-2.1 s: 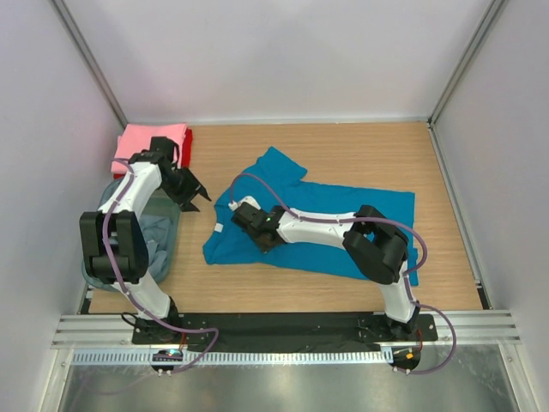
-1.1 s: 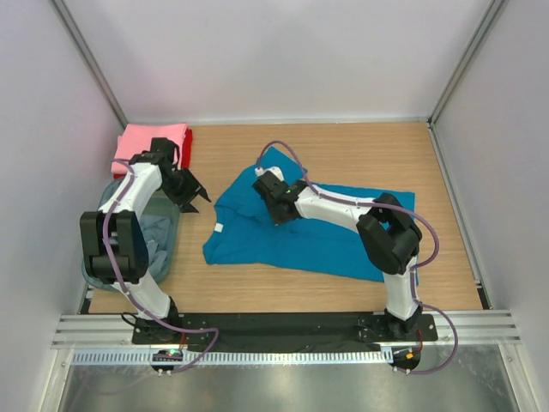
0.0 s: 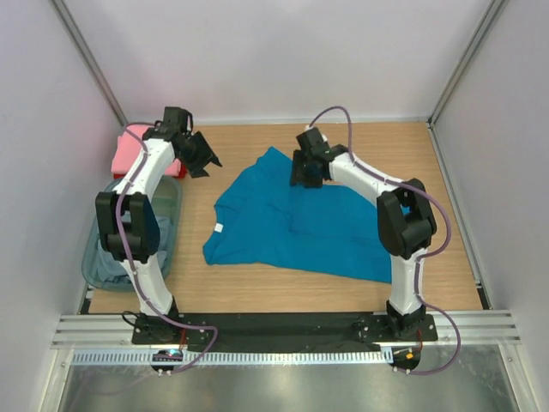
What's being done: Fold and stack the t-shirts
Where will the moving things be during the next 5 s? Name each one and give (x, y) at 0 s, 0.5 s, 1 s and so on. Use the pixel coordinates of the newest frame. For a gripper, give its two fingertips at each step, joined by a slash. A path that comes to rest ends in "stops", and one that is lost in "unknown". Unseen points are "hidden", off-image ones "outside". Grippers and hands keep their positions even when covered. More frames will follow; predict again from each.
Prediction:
robot's left gripper: (210, 174)/(220, 165) (211, 201)/(221, 192) (211, 197)/(221, 188) (213, 192)/(223, 184) (243, 146)/(252, 141) (262, 146)/(269, 142) (269, 147)/(274, 145) (270, 148)/(270, 148) (262, 139)/(270, 137) (267, 149)/(273, 147) (270, 150)/(270, 150)
robot's right gripper: (293, 184)/(305, 187) (296, 159)/(307, 162) (283, 160)/(292, 161) (279, 158)/(280, 158) (304, 142)/(318, 146) (323, 175)/(337, 179) (370, 170)/(384, 176) (403, 188)/(417, 196) (405, 191)/(419, 199) (407, 189)/(421, 198) (410, 190)/(424, 199)

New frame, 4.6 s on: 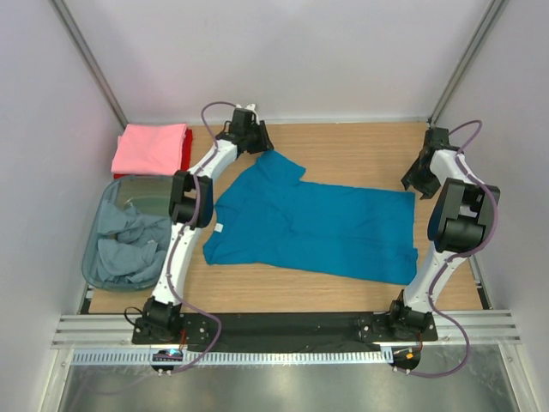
blue t-shirt: (311, 223) (311, 223) (311, 223) (311, 223) (311, 223) (311, 224) (311, 227) (311, 232) stops
robot's left gripper: (267, 149)/(273, 148) (270, 150)/(270, 150) (272, 149)/(272, 149) (272, 141)/(272, 141) (262, 143)/(262, 143) (251, 145)/(251, 145) (241, 157)/(241, 157) (236, 183)/(236, 183) (233, 198)/(233, 198) (233, 208)/(233, 208) (226, 213)/(226, 213)
robot's right gripper: (408, 190)/(422, 198) (411, 190)/(424, 199) (407, 191)/(418, 200) (411, 196)/(411, 196) (412, 198)/(412, 198) (416, 195)/(416, 195) (417, 202)/(417, 202) (420, 217)/(420, 217) (416, 229)/(419, 232) (414, 225)/(423, 233) (407, 230)/(415, 237)

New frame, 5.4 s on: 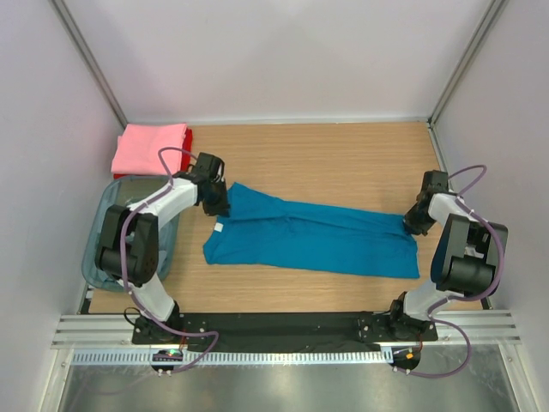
robot's left gripper: (228, 215)/(228, 215) (222, 212)/(226, 211) (239, 195)/(247, 193) (261, 208)/(268, 208) (272, 210)/(278, 210) (267, 228)/(273, 228) (254, 191)/(262, 190) (250, 195)/(257, 194) (246, 193)/(254, 191) (236, 196)/(246, 194) (231, 227)/(237, 225)
robot's right gripper: (409, 230)/(410, 232) (407, 223)/(416, 229) (398, 213)/(407, 221) (393, 208)/(402, 216) (393, 207)/(403, 215) (395, 208)/(404, 216) (402, 205)/(413, 213) (407, 211)/(412, 214) (414, 206)/(415, 207) (409, 195)/(417, 202) (395, 204)/(403, 210)

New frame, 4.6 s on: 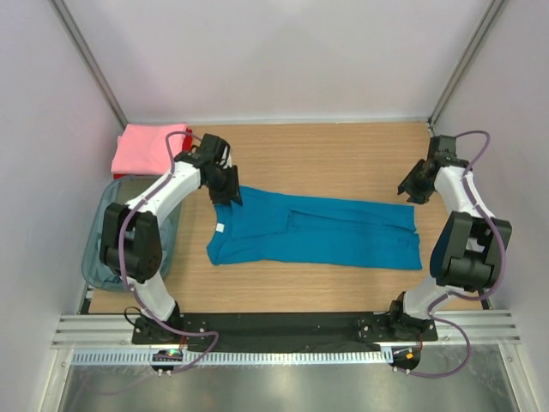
robot's left gripper: (233, 205)/(241, 203) (232, 229)/(238, 227) (234, 231)/(235, 231) (234, 228)/(234, 228) (231, 227)/(231, 227) (229, 234)/(229, 234) (229, 236)/(229, 236) (226, 230)/(232, 228) (240, 199)/(245, 197) (238, 202)/(243, 200) (236, 193)/(244, 190)
robot's right gripper: (401, 194)/(409, 200) (395, 205)/(403, 211) (394, 208)/(402, 214) (394, 208)/(402, 214) (394, 208)/(402, 214) (394, 218)/(402, 224) (400, 206)/(410, 213) (401, 208)/(410, 215) (402, 205)/(411, 211) (410, 203)/(416, 209) (410, 207)/(417, 213)

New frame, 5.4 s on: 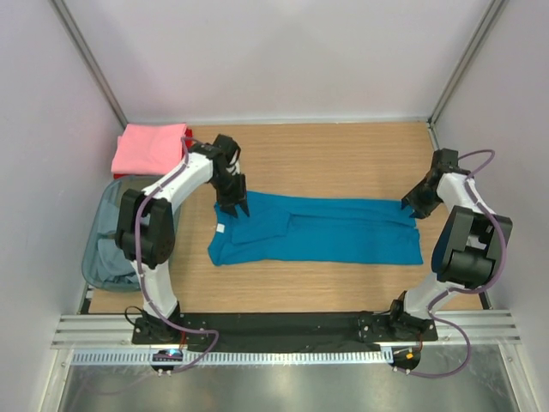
robot's left gripper: (239, 216)/(248, 214) (233, 248)/(243, 247) (225, 236)/(235, 235) (221, 253)/(227, 252) (221, 239)/(221, 239) (230, 228)/(240, 225) (235, 229)/(243, 226) (239, 226)/(240, 226) (239, 228)/(239, 228) (235, 222)/(235, 222) (235, 222)/(235, 222)
robot's right gripper: (404, 209)/(411, 216) (397, 223)/(403, 229) (398, 220)/(405, 227) (391, 214)/(400, 223) (388, 235)/(397, 244) (353, 217)/(364, 224) (297, 218)/(309, 222) (280, 223)/(291, 225) (282, 232)/(289, 233) (287, 230)/(287, 230) (290, 228)/(290, 228)

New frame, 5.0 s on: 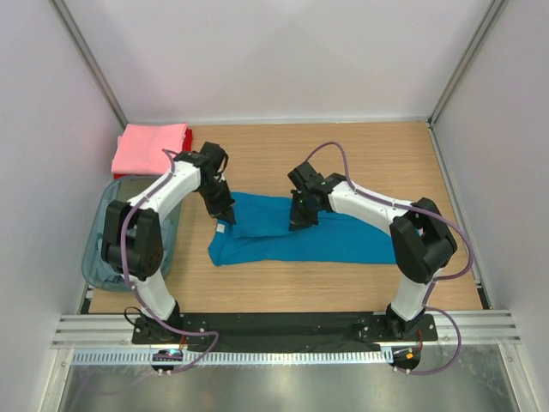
robot's left gripper: (235, 223)/(235, 223) (235, 242)/(235, 242) (229, 234)/(236, 232) (230, 215)/(238, 214) (225, 212)/(232, 211) (239, 196)/(249, 195) (291, 212)/(299, 214) (282, 227)/(291, 229) (284, 230)/(284, 230) (278, 230)/(278, 230) (272, 218)/(281, 221)
robot's right gripper: (291, 229)/(291, 229) (297, 238)/(297, 238) (298, 242)/(303, 242) (293, 217)/(301, 218) (337, 206)/(344, 209) (388, 217)/(393, 221) (404, 221)/(409, 226) (406, 223)/(410, 228) (409, 225)/(409, 225) (413, 225)/(413, 225) (413, 222)/(414, 223)

